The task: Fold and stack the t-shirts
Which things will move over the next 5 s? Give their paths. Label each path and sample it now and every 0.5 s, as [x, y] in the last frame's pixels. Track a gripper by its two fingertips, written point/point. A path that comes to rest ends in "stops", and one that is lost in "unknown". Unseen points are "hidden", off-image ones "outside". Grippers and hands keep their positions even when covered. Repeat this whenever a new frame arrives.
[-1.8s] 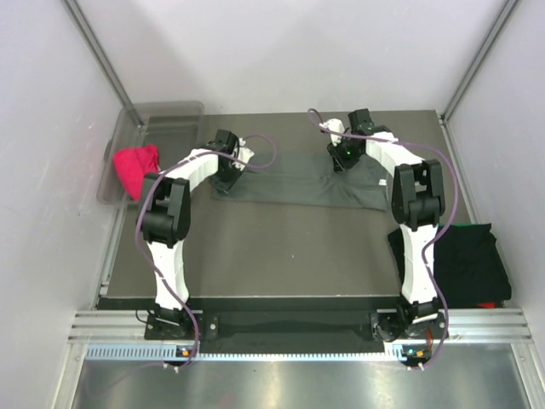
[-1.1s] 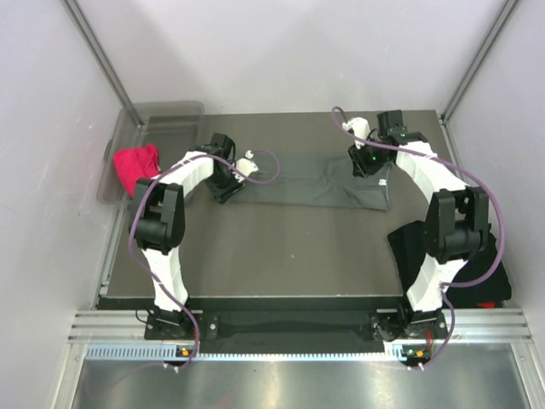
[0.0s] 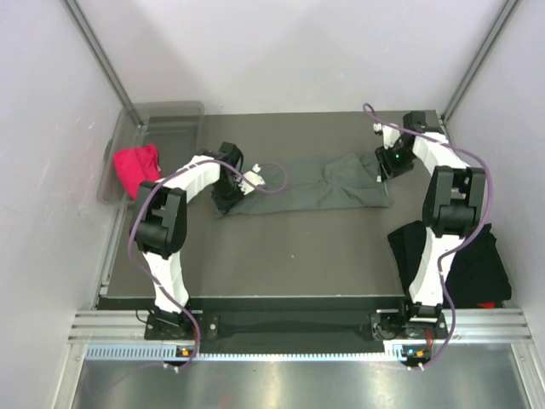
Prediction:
grey t-shirt: [307, 185] [307, 186] [307, 186] [300, 183] [295, 181] [295, 181] [295, 181] [295, 181] [295, 181] [296, 182] [299, 190]
robot's left gripper: [225, 215]/[225, 215] [227, 219]/[227, 219] [227, 223]/[227, 223] [240, 237]/[241, 238] [255, 250]/[256, 253] [245, 220]/[250, 228] [228, 185]/[235, 191] [210, 173]/[219, 176] [212, 164]/[220, 166] [211, 164]/[219, 166] [215, 167]/[223, 168]
robot's right gripper: [383, 181]/[391, 178] [378, 183]/[389, 180] [381, 176]/[381, 176] [362, 149]/[362, 149] [349, 128]/[349, 128] [360, 117]/[375, 110] [301, 207]/[307, 203] [272, 242]/[273, 230] [259, 252]/[257, 240] [258, 250]/[258, 250] [285, 273]/[285, 273]

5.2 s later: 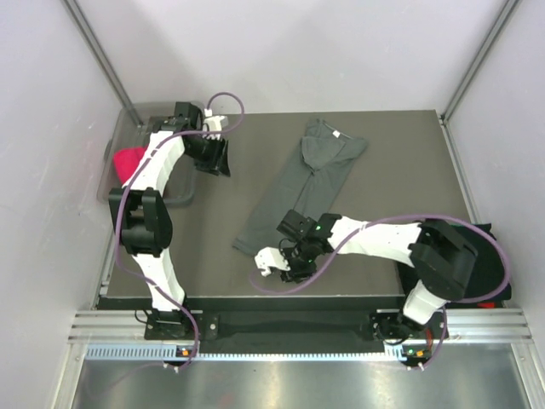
grey t-shirt: [300, 193] [300, 193] [300, 193] [300, 193] [300, 193] [300, 193] [300, 193] [308, 183] [313, 174] [314, 171] [315, 169]
robot's left gripper: [220, 174]/[229, 175] [226, 212]/[234, 211] [227, 229]/[234, 228] [227, 235]/[233, 234] [230, 241]/[236, 240] [236, 244]/[239, 244] [237, 245]/[237, 245] [252, 209]/[252, 209] [274, 179]/[274, 179] [285, 163]/[285, 163] [288, 156]/[288, 156]
robot's right gripper: [296, 281]/[292, 272] [308, 279]/[304, 259] [292, 269]/[289, 255] [294, 284]/[288, 272] [291, 284]/[286, 273] [288, 282]/[283, 272] [282, 275]/[282, 275] [297, 251]/[297, 251] [321, 212]/[321, 212] [327, 193]/[327, 193] [330, 181]/[330, 181]

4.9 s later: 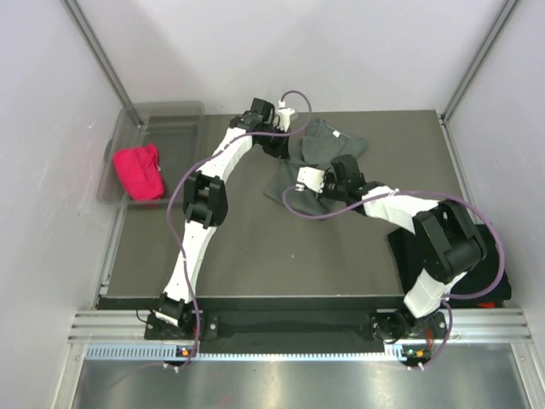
grey t-shirt: [315, 169] [315, 169] [315, 169] [315, 169] [315, 169] [315, 169] [313, 170] [304, 186] [301, 194] stops
robot's left gripper: [288, 159]/[288, 159] [280, 151]/[288, 155] [255, 154]/[270, 158] [258, 177]/[270, 178] [263, 188]/[272, 188] [268, 189]/[271, 189] [270, 195]/[270, 195] [272, 232]/[272, 232] [273, 227]/[273, 227] [277, 233]/[277, 233] [278, 233]/[278, 233]
robot's right gripper: [331, 185]/[331, 185] [333, 181]/[338, 168] [337, 164]/[357, 149] [324, 223]/[333, 218] [320, 223]/[329, 222] [318, 219]/[326, 219] [318, 219]/[326, 218] [339, 222]/[351, 224] [337, 239]/[347, 245] [330, 237]/[339, 245] [327, 236]/[332, 241]

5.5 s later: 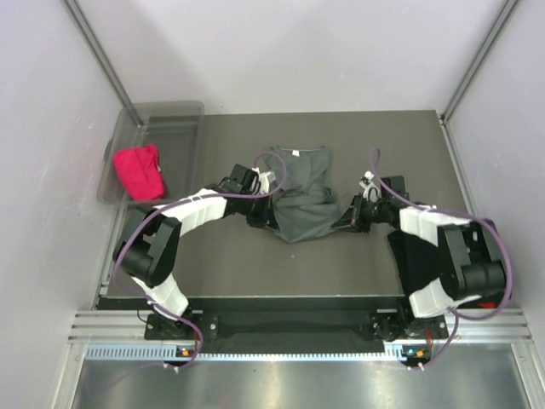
grey t-shirt: [301, 193] [301, 189] [298, 181] [299, 181] [298, 173] [299, 166] stops
robot's left gripper: [279, 230]/[279, 230] [279, 214]/[279, 214] [270, 202]/[270, 202] [275, 181]/[275, 181] [270, 154]/[270, 154] [274, 140]/[274, 140] [267, 141]/[267, 141] [256, 133]/[272, 131] [282, 153]/[291, 150] [279, 164]/[286, 160] [275, 172]/[281, 169]
robot's right gripper: [332, 228]/[332, 228] [334, 220]/[334, 220] [332, 196]/[332, 196] [326, 178]/[326, 178] [322, 155]/[322, 155] [320, 145]/[320, 145] [319, 138]/[319, 138] [329, 136]/[339, 136] [327, 147]/[337, 150] [322, 156]/[331, 161] [312, 157]/[319, 163]

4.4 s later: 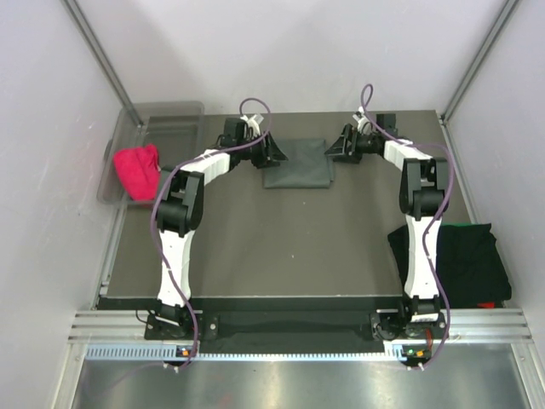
grey t-shirt: [298, 164] [298, 164] [297, 165] [299, 178] [322, 228] [357, 232] [387, 233] [410, 245] [421, 250] [426, 252] [435, 254]
robot's left gripper: [280, 163]/[288, 159] [275, 172]/[281, 169] [275, 174]/[280, 170] [260, 159]/[269, 156] [237, 128]/[248, 126] [231, 129]/[243, 127] [224, 127]/[237, 125] [222, 129]/[235, 127] [222, 129]/[235, 127] [222, 131]/[235, 129] [222, 133]/[235, 131]
robot's right gripper: [323, 155]/[332, 161] [312, 157]/[319, 163] [307, 166]/[309, 168] [309, 179]/[310, 179] [333, 222]/[334, 222] [364, 225]/[364, 225] [390, 228]/[391, 227] [413, 239]/[414, 239] [426, 246]/[427, 245] [451, 245]/[452, 245] [463, 255]/[464, 255]

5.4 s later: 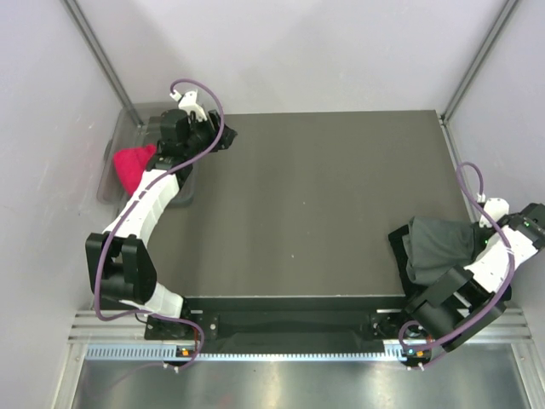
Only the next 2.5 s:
robot's left gripper: [223, 134]/[235, 133] [222, 137]/[235, 135] [216, 132]/[235, 133] [219, 155]/[237, 159] [218, 159]/[236, 163] [210, 157]/[235, 162]
robot's right gripper: [476, 259]/[477, 259] [475, 243]/[509, 243] [463, 218]/[504, 213] [447, 232]/[480, 233] [451, 245]/[483, 249] [411, 194]/[442, 181]

